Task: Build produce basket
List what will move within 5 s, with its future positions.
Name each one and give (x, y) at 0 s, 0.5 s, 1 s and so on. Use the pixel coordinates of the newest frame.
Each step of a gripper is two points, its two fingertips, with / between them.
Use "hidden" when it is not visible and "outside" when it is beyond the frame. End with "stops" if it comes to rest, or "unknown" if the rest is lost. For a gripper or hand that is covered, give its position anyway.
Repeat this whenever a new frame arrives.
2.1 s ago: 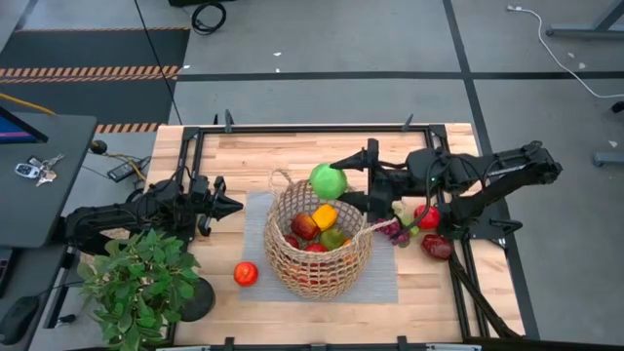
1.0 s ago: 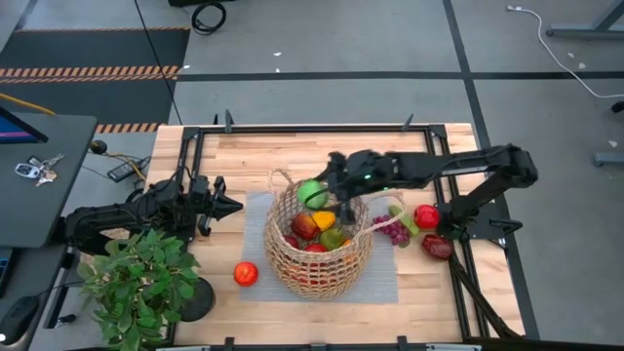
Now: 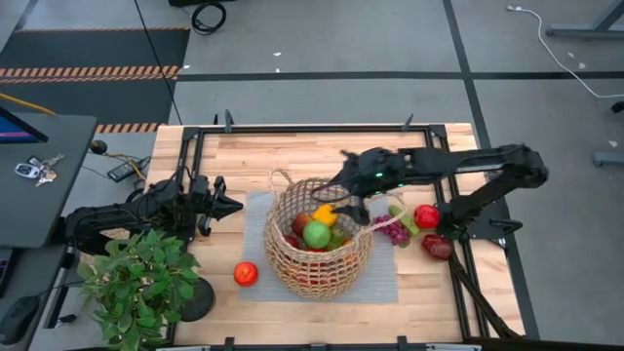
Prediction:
robot's left gripper: (243, 205)/(243, 206) (243, 205)/(243, 206) (243, 205)/(243, 206) (243, 205)/(243, 206) (243, 205)/(243, 206) (243, 205)/(243, 206) (242, 201)/(242, 202) (242, 203)/(242, 203) (248, 237)/(248, 238) (251, 254)/(250, 258) (258, 254)/(257, 274)
robot's right gripper: (330, 213)/(329, 185) (365, 200)/(366, 173) (384, 189)/(388, 163) (418, 178)/(418, 151) (421, 188)/(420, 161) (417, 196)/(411, 170) (413, 208)/(403, 184) stops

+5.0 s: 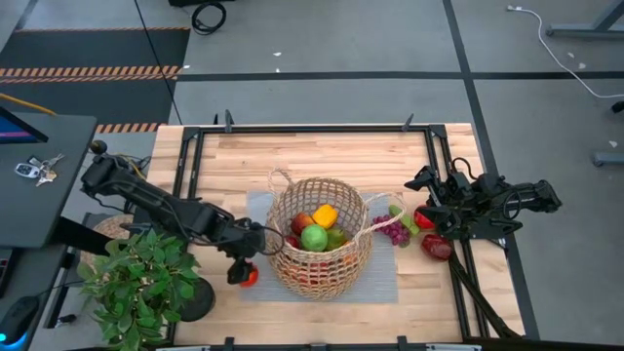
orange-red tomato: (246, 274) (246, 274) hidden hidden hidden hidden hidden hidden hidden (293, 268) (310, 239)
robot's left gripper: (258, 254)/(257, 274) (251, 264)/(250, 287) (253, 269)/(248, 294) (255, 267)/(249, 291) (254, 266)/(248, 290) (254, 268)/(247, 291) (253, 268)/(247, 291) (251, 266)/(245, 286) (266, 268)/(265, 291) (297, 255)/(295, 282) (326, 218)/(320, 246)

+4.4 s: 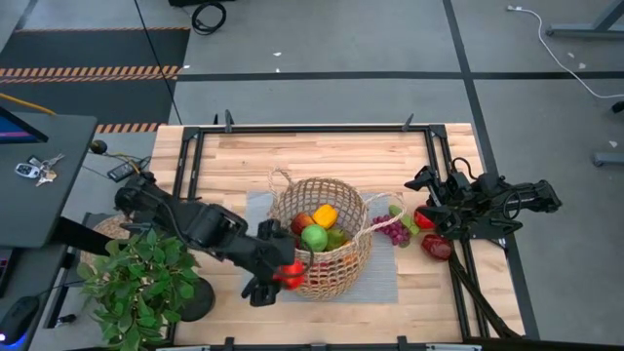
orange-red tomato: (290, 274) (306, 245) (323, 215) (334, 193) (331, 185) (327, 190) (329, 198) hidden hidden (341, 224) (341, 226)
robot's left gripper: (289, 260)/(288, 287) (324, 228)/(318, 257) (335, 200)/(323, 215) (342, 195)/(326, 201) (331, 167)/(328, 190) (326, 181)/(333, 203) (325, 189)/(333, 206) (327, 206)/(328, 226) (332, 218)/(325, 238) (334, 202)/(328, 229) (328, 177)/(329, 208)

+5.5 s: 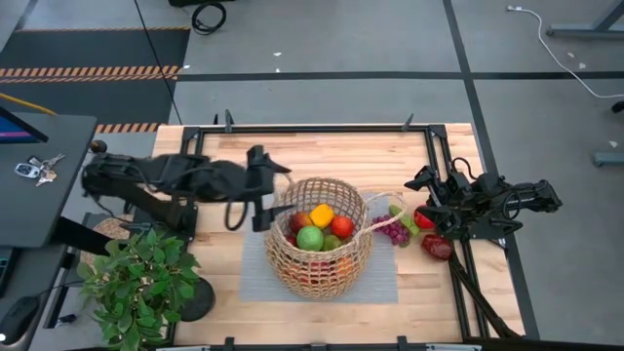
robot's left gripper: (292, 169)/(296, 202) (267, 175)/(272, 204) (256, 183)/(260, 206) (240, 179)/(244, 200) (244, 187)/(246, 208) stops
robot's right gripper: (415, 207)/(404, 184) (415, 207)/(404, 184) (415, 207)/(404, 184) (415, 207)/(404, 184) (422, 202)/(409, 180) (404, 187)/(403, 165) (406, 174)/(422, 158) (405, 203)/(416, 185) (422, 218)/(435, 202) (418, 220)/(430, 202) (422, 222)/(433, 202)

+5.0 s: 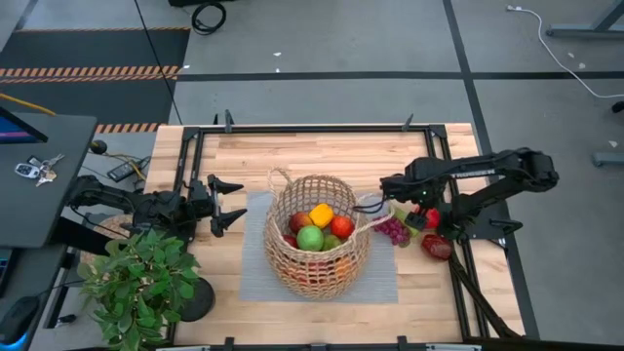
bright red apple: (426, 216) (426, 215) (426, 212) (422, 204) (405, 170) (378, 138) (358, 158) (336, 188) (324, 202) (315, 211) (310, 217)
robot's right gripper: (422, 222)/(433, 202) (421, 222)/(429, 200) (423, 223)/(429, 201) (422, 219)/(430, 199) (401, 183)/(414, 164) (371, 147)/(386, 126) (361, 166)/(366, 139) (341, 208)/(339, 175) (339, 225)/(329, 191) (328, 232)/(319, 204) (318, 230)/(311, 206)

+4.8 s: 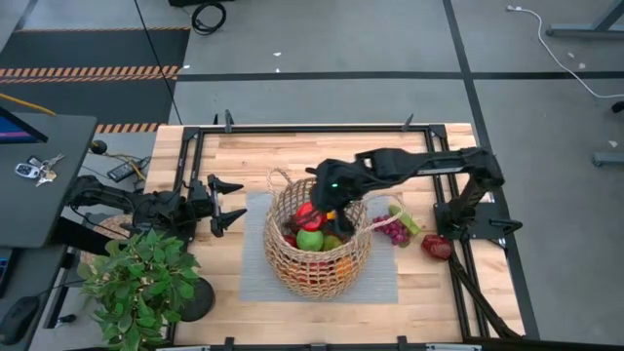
bright red apple: (310, 216) (309, 217) (307, 212) (306, 209) (306, 206) stops
dark red apple: (437, 247) (437, 247) (437, 247) hidden hidden hidden (437, 247) (438, 248) (435, 256) (421, 267) (402, 279)
robot's right gripper: (319, 229)/(313, 203) (316, 229)/(311, 206) (321, 215)/(318, 187) (352, 236)/(350, 205) (379, 283)/(378, 252) (411, 275)/(418, 251) (427, 260)/(439, 239) (427, 253)/(440, 230) (430, 258)/(444, 238) (425, 271)/(436, 249) (416, 275)/(424, 256)

